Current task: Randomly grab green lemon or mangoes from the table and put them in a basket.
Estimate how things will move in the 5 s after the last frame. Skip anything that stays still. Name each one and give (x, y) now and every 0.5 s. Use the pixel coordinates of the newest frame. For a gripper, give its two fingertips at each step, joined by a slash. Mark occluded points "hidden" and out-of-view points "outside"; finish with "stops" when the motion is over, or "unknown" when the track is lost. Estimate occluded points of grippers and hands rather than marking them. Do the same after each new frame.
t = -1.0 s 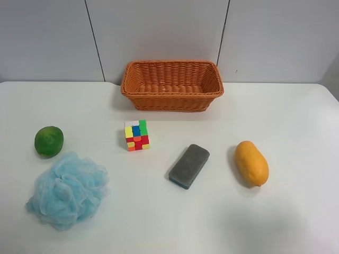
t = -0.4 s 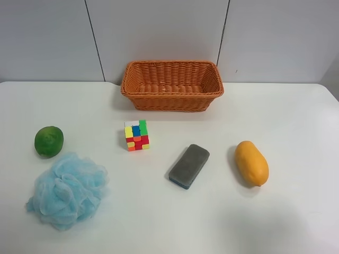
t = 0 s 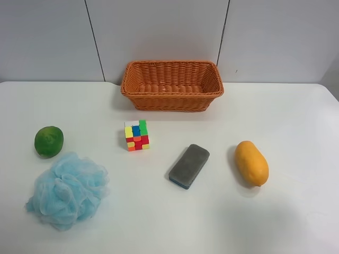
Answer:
yellow mango: (252, 164) (252, 164) (252, 164) (252, 164) (252, 163) (255, 160) (258, 93) (220, 43) (206, 66) (199, 70) (194, 87)
black robot gripper: outside (309, 125)/(338, 124) (269, 139)/(306, 138) (245, 159)/(283, 157) (238, 169)/(274, 167) (244, 165)/(271, 163) (244, 96)/(273, 96) (208, 51)/(229, 49) (199, 80)/(212, 75) (192, 84)/(206, 79) (188, 84)/(208, 77)

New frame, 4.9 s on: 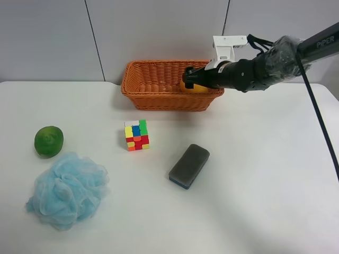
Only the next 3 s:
black robot gripper: (186, 88)/(207, 81) (191, 71)/(212, 65) (264, 53)/(290, 47) outside outside outside outside

